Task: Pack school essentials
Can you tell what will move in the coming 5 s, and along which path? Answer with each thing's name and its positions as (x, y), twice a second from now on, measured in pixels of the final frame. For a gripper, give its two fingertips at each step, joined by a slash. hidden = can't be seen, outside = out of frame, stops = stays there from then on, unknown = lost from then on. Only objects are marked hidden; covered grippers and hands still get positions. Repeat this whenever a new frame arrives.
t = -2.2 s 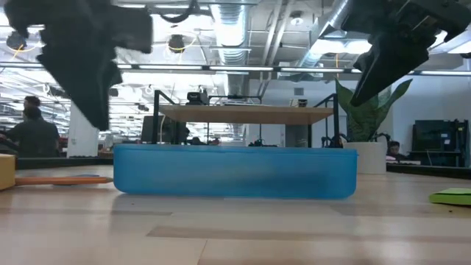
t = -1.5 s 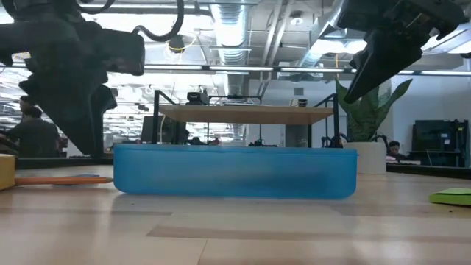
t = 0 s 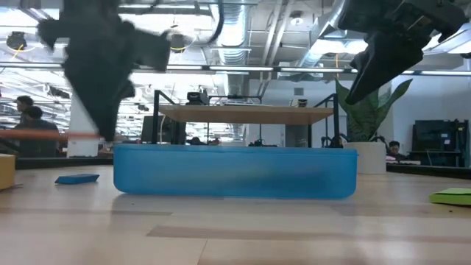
orange pencil: (49, 135) (149, 95) (219, 105) hidden hidden hidden hidden hidden hidden hidden hidden
robot's left gripper: (109, 141)/(109, 141) (216, 75)/(216, 75) (294, 105)/(294, 105) (267, 111)/(267, 105) (200, 84)/(197, 81) (119, 134)/(116, 133) (107, 168)/(104, 167) (101, 161)/(98, 156) (94, 182)/(88, 174) (83, 184)/(73, 179) (81, 184)/(75, 182)
robot's right gripper: (354, 97)/(349, 101) (362, 74)/(358, 79) (368, 63)/(364, 69) (366, 72)/(363, 76) (370, 78)/(365, 81) (370, 78)/(365, 82) (365, 78)/(361, 82) stops

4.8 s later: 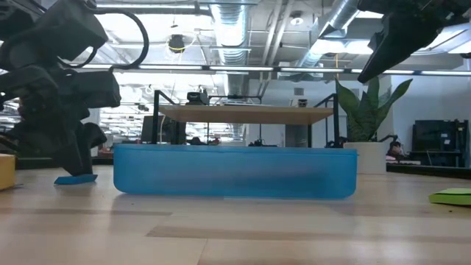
blue eraser: (76, 179) (76, 179) (94, 163) (123, 131) (166, 92) hidden hidden hidden hidden hidden hidden
robot's left gripper: (80, 184)/(71, 181) (81, 182)/(81, 182) (92, 167)/(92, 167) (131, 110)/(131, 110) (171, 97)/(171, 97) (184, 134)/(181, 126) (229, 55)/(227, 42) (245, 11)/outside stops
robot's right gripper: (366, 75)/(361, 79) (364, 74)/(360, 78) (363, 73)/(358, 77) (358, 74)/(354, 78) (359, 74)/(355, 78) (373, 68)/(363, 71) outside/(449, 83) outside outside outside outside

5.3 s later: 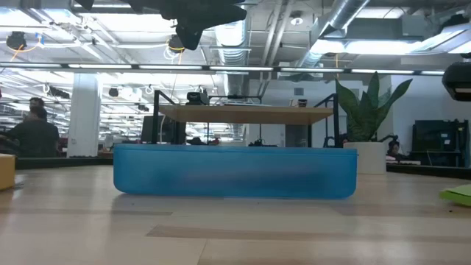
green sticky note pad: (464, 195) (447, 196) (431, 116) (324, 100) (293, 132) (291, 156) stops
robot's left gripper: (245, 13)/outside (245, 14)/(245, 1) outside outside outside outside (189, 51)/(192, 40) (118, 103)/(125, 94) (46, 118)/(57, 110) outside/(12, 105) outside
robot's right gripper: outside outside (465, 109)/(464, 109) (341, 68)/(340, 68) (312, 140)/(304, 137) (333, 122)/(302, 116) (350, 36)/(327, 46) outside/(322, 11) (303, 23)/(294, 29) (302, 34)/(292, 40) (307, 38)/(296, 43)

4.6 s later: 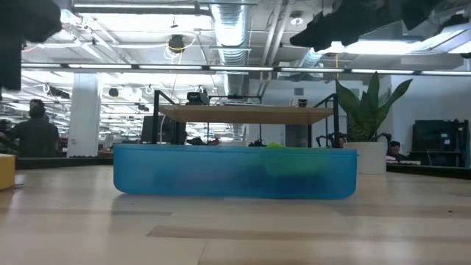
yellow and green crayon box: (4, 172) (4, 172) (4, 172) (4, 172) (4, 172) (4, 172) (4, 172) (4, 172) (6, 172) (29, 178) (64, 185)
robot's left gripper: outside/(10, 91) outside outside outside outside (3, 66)/(8, 51) outside outside outside outside (9, 155)/outside
robot's right gripper: (302, 34)/(292, 40) (308, 35)/(297, 41) (307, 12)/(295, 19) (310, 18)/(298, 26) (309, 17)/(297, 26) (309, 18)/(298, 27) (321, 8)/(306, 18) (305, 6)/(287, 18) (274, 28)/(256, 35) (301, 35)/(274, 42) (362, 138)/(321, 137)

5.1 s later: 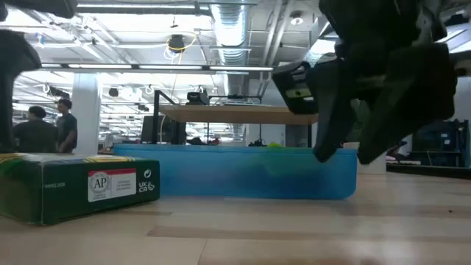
green sticky note pad: (291, 160) (264, 160) (259, 160) stops
yellow and green crayon box: (72, 187) (72, 187) (72, 187) (72, 187) (72, 187) (72, 187) (71, 187) (68, 187) (77, 161) (119, 120) (186, 112)
translucent blue pencil case: (235, 172) (213, 169) stops
robot's left gripper: (5, 142)/outside (3, 122)/outside (55, 116)/(13, 114) (100, 134)/(37, 126) (110, 131)/(25, 127) (122, 128)/(27, 119) (124, 154)/(11, 157) (83, 195)/outside (67, 199)/outside (129, 113)/(76, 99) (193, 122)/(199, 116)
robot's right gripper: (365, 151)/(323, 149) (302, 170)/(284, 164) (298, 172)/(282, 166) (317, 99)/(299, 101) (341, 72)/(318, 78) (342, 76)/(320, 83) (346, 78)/(323, 85) (348, 80)/(325, 87) (350, 81)/(327, 88) outside/(359, 10) outside

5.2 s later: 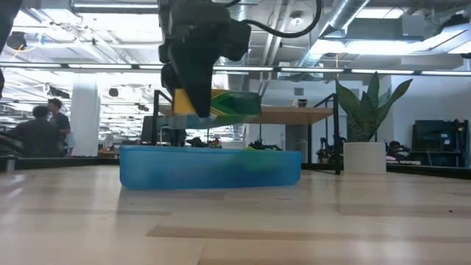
green sticky note pad: (258, 160) (258, 161) (258, 161) (258, 161) (258, 161) (258, 161) (253, 161) (245, 161) stops
yellow and green crayon box: (213, 109) (199, 138) (195, 151) (195, 151) (195, 151) (195, 151) (187, 151) (174, 150) stops
translucent blue pencil case: (210, 168) (210, 168) (210, 168) (210, 168) (210, 168) (210, 168) (202, 168) (191, 168) stops
robot's left gripper: (194, 124)/(202, 116) (172, 142)/(180, 137) (173, 100)/(177, 95) (180, 76)/(189, 66) (144, 123)/(145, 122) (106, 154)/(106, 154) (97, 171)/(97, 171) (109, 168)/(109, 168) (123, 174)/(123, 174) (130, 171)/(130, 171) (137, 166)/(137, 166)
robot's right gripper: outside outside (380, 9)/(357, 19) (316, 48)/(309, 56) (300, 121)/(299, 124) (293, 156)/(293, 156) (303, 164)/(303, 164) (288, 134)/(288, 134) (271, 173)/(271, 173) (260, 165)/(260, 165) (264, 164)/(264, 164)

